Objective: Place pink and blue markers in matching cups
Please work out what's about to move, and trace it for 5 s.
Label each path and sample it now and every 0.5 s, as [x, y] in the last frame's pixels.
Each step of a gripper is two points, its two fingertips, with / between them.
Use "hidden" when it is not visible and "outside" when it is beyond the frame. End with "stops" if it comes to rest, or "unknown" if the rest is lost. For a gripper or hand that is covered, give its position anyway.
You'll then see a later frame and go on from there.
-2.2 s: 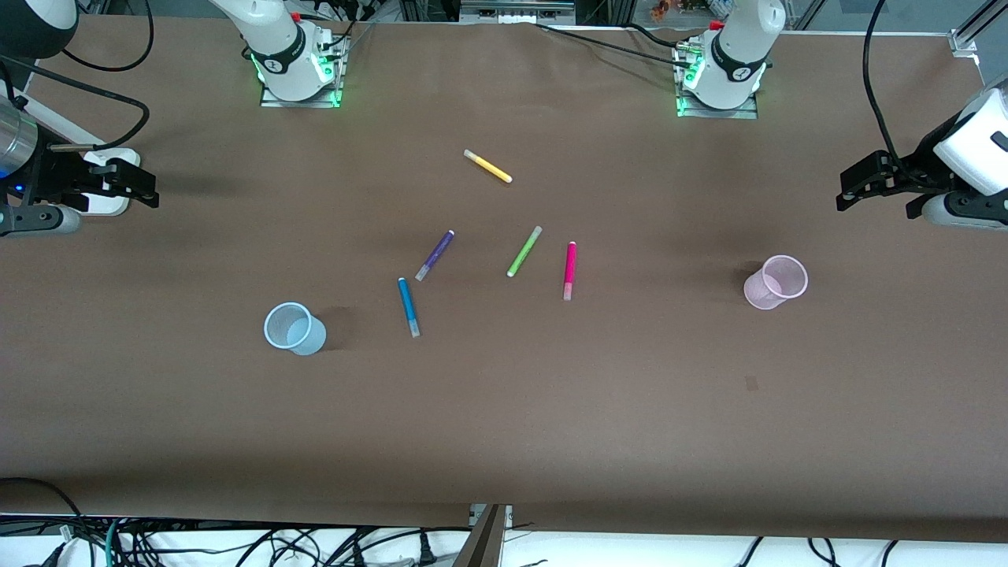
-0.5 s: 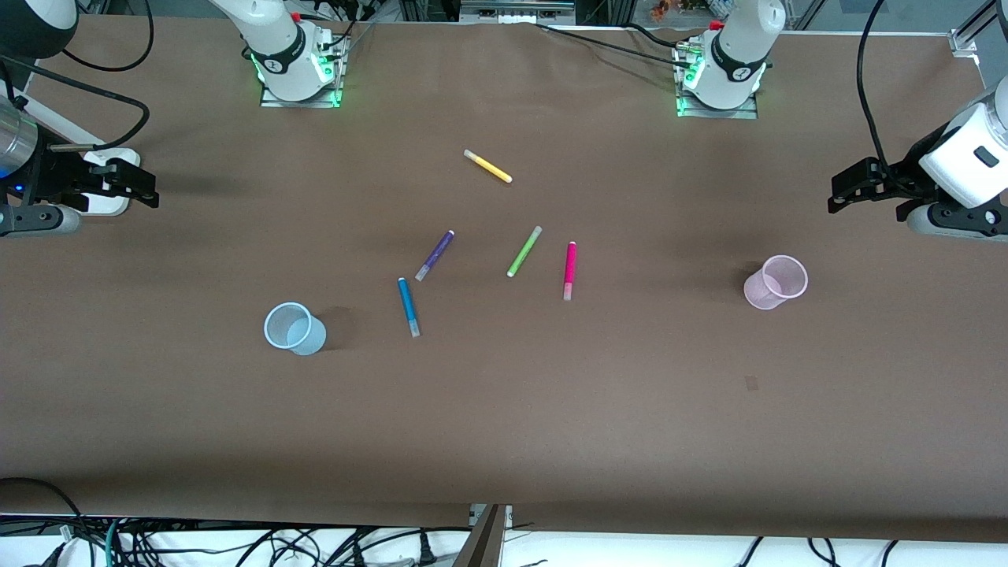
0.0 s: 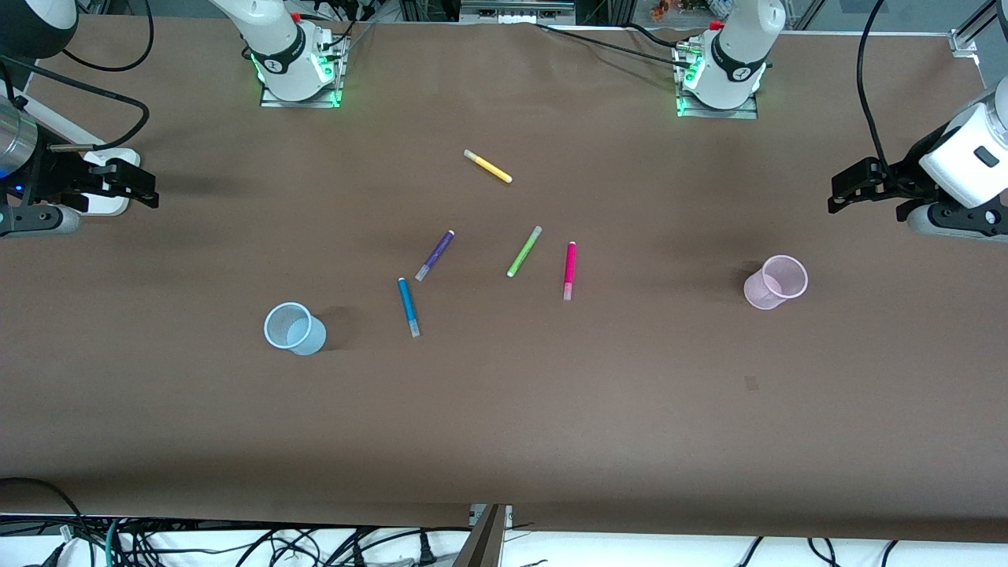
robot's left gripper: [832, 206]/[895, 213] [832, 206]/[895, 213] [832, 206]/[895, 213] [832, 206]/[895, 213] [832, 206]/[895, 213] [832, 206]/[895, 213] [831, 206]/[894, 213] [769, 207]/[829, 212] [655, 245]/[707, 248] [605, 275]/[652, 276] [566, 285]/[608, 285]
robot's right gripper: [89, 206]/[153, 202] [89, 206]/[153, 202] [89, 206]/[153, 202] [89, 206]/[153, 202] [89, 206]/[153, 202] [90, 206]/[153, 202] [117, 225]/[181, 218] [199, 262]/[258, 248] [270, 302]/[323, 284] [319, 322]/[365, 304] [343, 337]/[386, 321]

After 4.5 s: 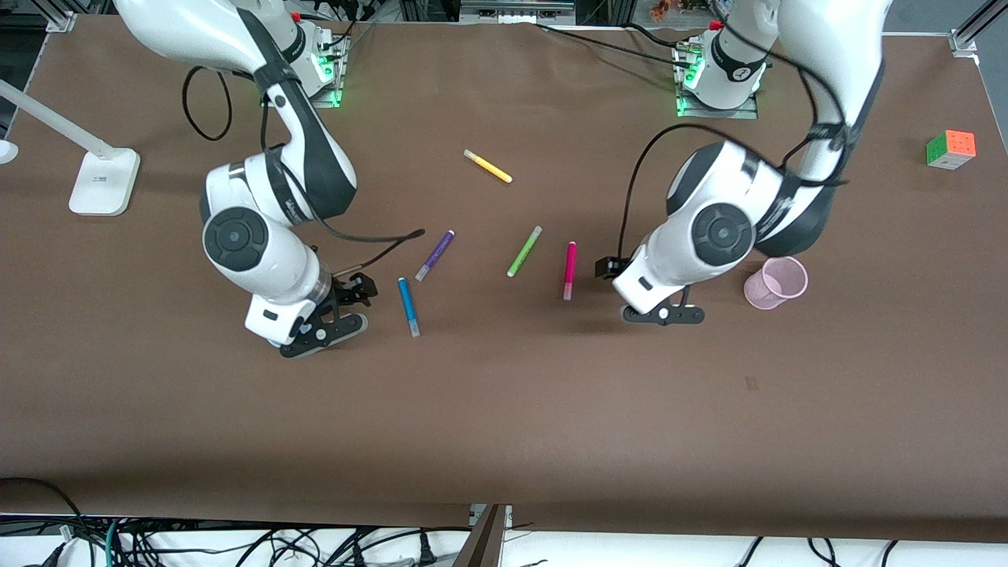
blue marker: [408, 307] [408, 307] [408, 307] [408, 307] [408, 307] hidden hidden hidden hidden [301, 339] [299, 337]
pink marker: [570, 271] hidden hidden hidden [570, 271] [568, 272] [574, 276] [614, 280] [684, 283] [751, 287] [776, 285]
robot's left gripper: [606, 275]/[652, 276] [566, 285]/[608, 285] [553, 278]/[593, 279] [553, 267]/[592, 268] [553, 265]/[591, 267] [556, 268]/[574, 267] [563, 273]/[571, 273] [599, 273]/[608, 274] [680, 264]/[690, 266] [763, 275]/[771, 280] [780, 273]/[785, 281]
robot's right gripper: [318, 322]/[365, 304] [343, 337]/[385, 321] [368, 347]/[407, 330] [389, 342]/[426, 323] [404, 337]/[426, 325] [406, 335]/[425, 325] [412, 333]/[418, 330] [400, 351]/[407, 347] [371, 344]/[379, 339] [325, 347]/[332, 339] [316, 352]/[320, 343]

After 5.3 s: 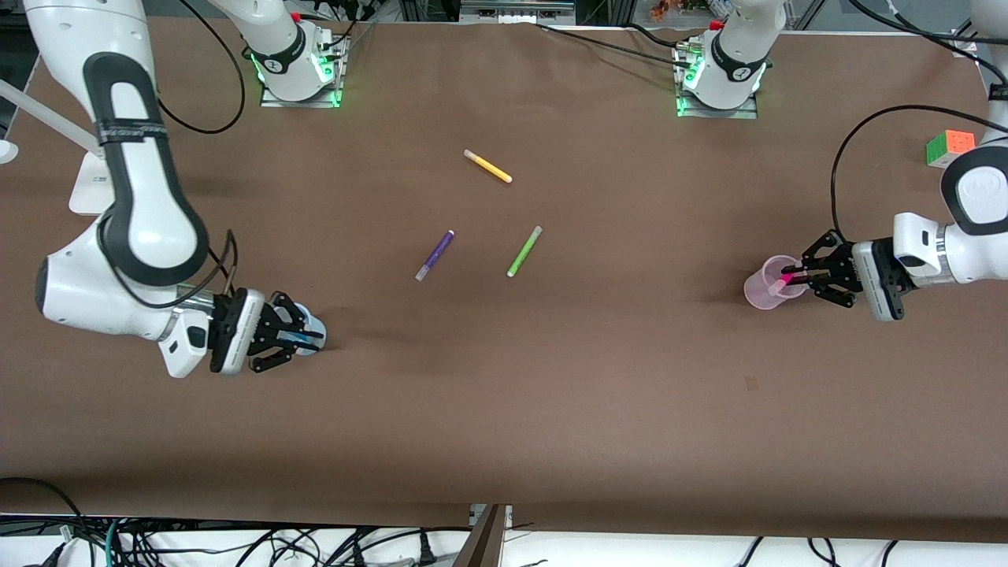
robot's left gripper: [785, 272]/[788, 281] [764, 279]/[765, 287] [771, 278]/[773, 289] [784, 266]/[793, 308] [813, 253]/[840, 293] [850, 228]/[906, 253] [804, 219]/[866, 224] [768, 202]/[829, 203] [779, 195]/[842, 197] [795, 188]/[859, 193] [797, 189]/[862, 195]
robot's right gripper: [317, 346]/[320, 338] [302, 330]/[303, 321] [307, 329]/[308, 320] [309, 335]/[312, 316] [274, 358]/[292, 313] [239, 331]/[278, 310] [158, 273]/[213, 263] [131, 224]/[190, 218] [97, 199]/[161, 195] stops

